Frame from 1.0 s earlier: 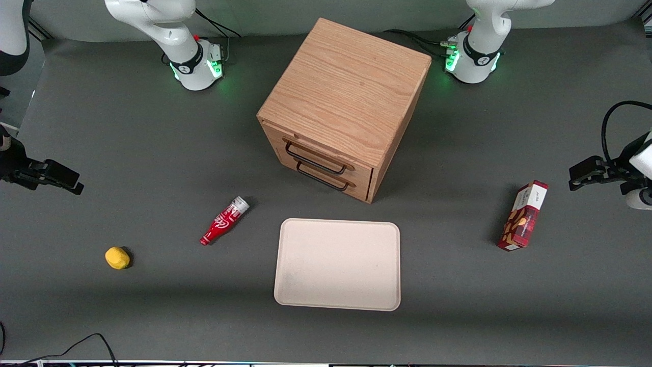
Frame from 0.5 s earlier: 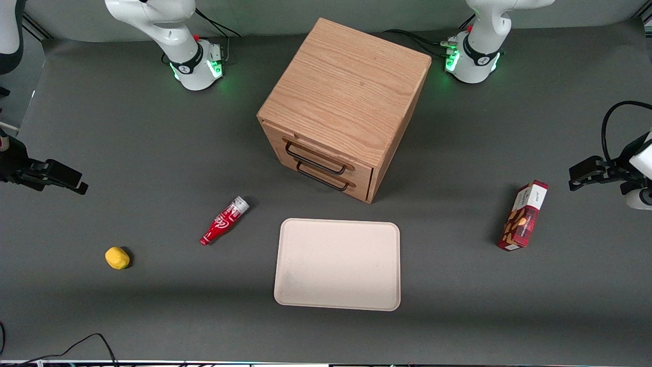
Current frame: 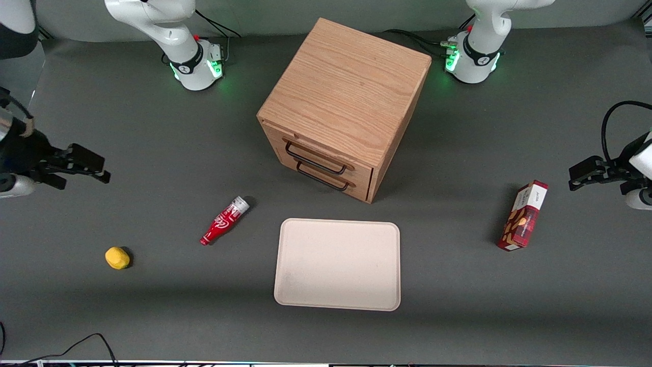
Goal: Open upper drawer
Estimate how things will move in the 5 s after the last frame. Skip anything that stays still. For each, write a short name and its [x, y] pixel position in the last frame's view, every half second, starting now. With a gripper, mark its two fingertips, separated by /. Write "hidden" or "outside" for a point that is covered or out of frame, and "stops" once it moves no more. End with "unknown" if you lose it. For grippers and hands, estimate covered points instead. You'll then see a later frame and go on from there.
wooden upper drawer with black handle: [338, 116] [338, 116] [338, 116] [338, 116] [338, 116] [338, 116] [338, 116] [338, 118] [333, 126] [323, 144] [312, 164]
gripper: [68, 185]/[109, 179] [132, 177]/[173, 162] [212, 169]/[248, 147] [259, 184]/[287, 158] [292, 184]/[315, 156] [304, 183]/[324, 154] [298, 188]/[317, 159] [296, 192]/[313, 164] [290, 202]/[308, 174] [274, 223]/[293, 196] [253, 242]/[275, 215]

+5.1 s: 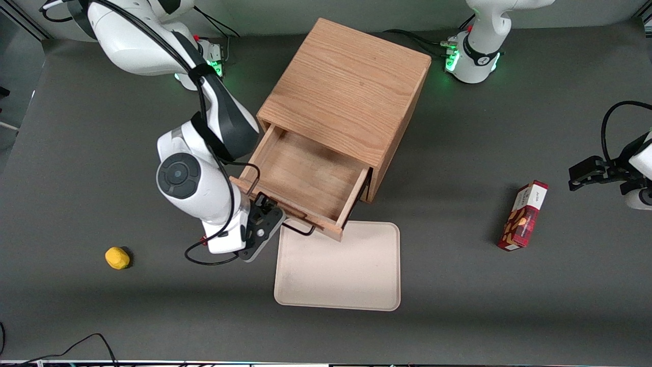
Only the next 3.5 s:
wooden upper drawer with black handle: [311, 167] [302, 183] [298, 192] stops
gripper: [250, 245]/[272, 217] [235, 260]/[259, 233] [227, 268]/[252, 241] [234, 260]/[265, 238] [208, 249]/[244, 229] [107, 235]/[151, 223] [62, 208]/[105, 206] [25, 181]/[65, 185]

